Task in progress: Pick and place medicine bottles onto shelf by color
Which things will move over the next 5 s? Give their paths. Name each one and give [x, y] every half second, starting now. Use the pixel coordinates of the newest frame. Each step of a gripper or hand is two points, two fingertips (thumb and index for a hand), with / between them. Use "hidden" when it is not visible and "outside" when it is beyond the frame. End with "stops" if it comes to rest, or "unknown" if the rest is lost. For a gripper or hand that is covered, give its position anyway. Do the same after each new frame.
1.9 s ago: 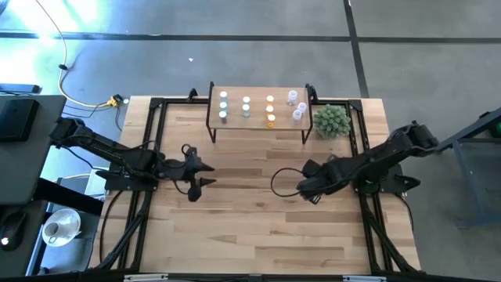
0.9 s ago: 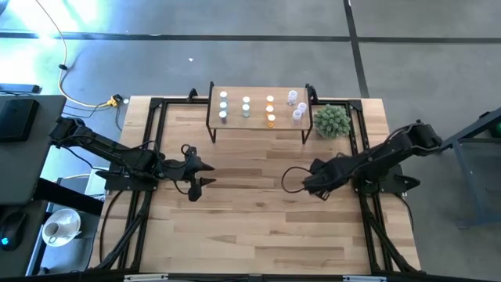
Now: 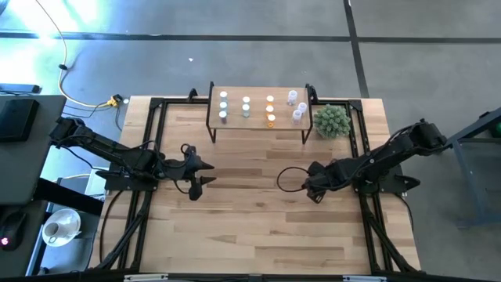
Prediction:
robot's left gripper: [214, 168]/[216, 178] [214, 168]/[216, 178] [214, 169]/[216, 178] [214, 169]/[216, 178] [218, 168]/[220, 177] [222, 171]/[223, 179] [229, 179]/[230, 186] [239, 181]/[240, 189] [247, 187]/[248, 194] stops
robot's right gripper: [315, 186]/[321, 178] [316, 185]/[322, 177] [316, 186]/[321, 180] [294, 195]/[296, 191] [270, 197]/[270, 192] [256, 191]/[254, 185] [250, 188]/[247, 185] [250, 184]/[247, 181] [250, 181]/[248, 179] [250, 181]/[248, 180] [250, 188]/[247, 183]

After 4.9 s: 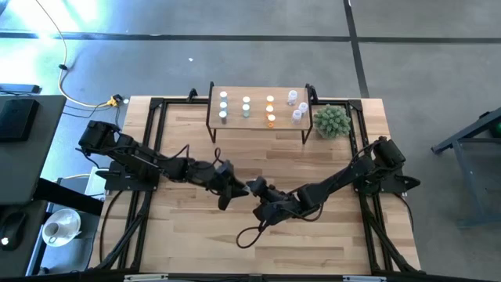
green bottle with white cap: [249, 186] [251, 177] [251, 167] [244, 159] [240, 160] [240, 161] [240, 163] [240, 163] [241, 162] [243, 154] [246, 129]
robot's left gripper: [248, 189]/[249, 193] [250, 179]/[250, 183] [250, 168]/[251, 172] [242, 159]/[243, 164] [240, 162]/[240, 166] [240, 163]/[240, 168] [240, 164]/[240, 169] [240, 163]/[240, 168] [240, 163]/[240, 168] [240, 158]/[240, 168] [229, 153]/[230, 163]
robot's right gripper: [250, 186]/[247, 183] [249, 186]/[247, 181] [250, 168]/[251, 161] [248, 150]/[254, 139] [244, 153]/[247, 143] [245, 158]/[248, 148] [242, 162]/[245, 153] [243, 162]/[244, 155] [243, 162]/[245, 157] [245, 159]/[246, 153] [247, 130]/[250, 125]

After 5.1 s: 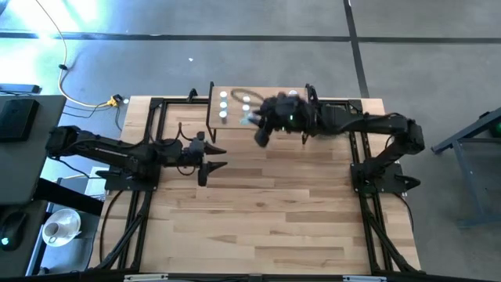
robot's right gripper: [249, 120]/[252, 115] [248, 108]/[252, 104] [245, 123]/[246, 117] [245, 121]/[246, 116] [245, 120]/[247, 115] [245, 121]/[247, 114] [245, 121]/[247, 113] [248, 116]/[251, 108] [266, 97]/[272, 89] [301, 94]/[308, 88] [314, 102]/[322, 97]

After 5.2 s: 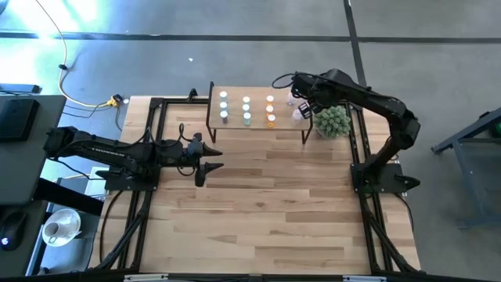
robot's left gripper: [222, 154]/[224, 164] [222, 154]/[224, 164] [222, 154]/[224, 164] [222, 154]/[224, 164] [222, 154]/[224, 164] [222, 154]/[224, 164] [222, 154]/[224, 164] [222, 154]/[224, 164] [216, 155]/[216, 165] [210, 163]/[208, 174] [207, 168]/[206, 178]
robot's right gripper: [319, 105]/[327, 100] [313, 107]/[320, 103] [305, 107]/[312, 103] [300, 107]/[308, 103] [301, 109]/[308, 105] [301, 111]/[309, 108] [301, 111]/[308, 108] [301, 108]/[309, 105] [309, 112]/[316, 107] [308, 140]/[313, 133] [304, 163]/[305, 155]

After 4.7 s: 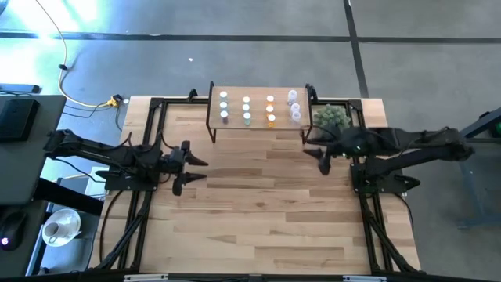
robot's left gripper: [208, 165]/[207, 176] [206, 168]/[204, 178] [201, 173]/[198, 183] [198, 172]/[194, 183] [199, 170]/[197, 181] stops
robot's right gripper: [303, 149]/[306, 142] [310, 166]/[310, 158] [316, 176]/[314, 168] stops

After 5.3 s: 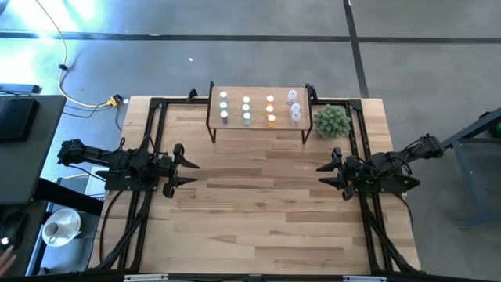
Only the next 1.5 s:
human hand: [0, 259]/[2, 248] [0, 251]/[3, 240] [0, 243]/[4, 232] [0, 239]/[4, 227]

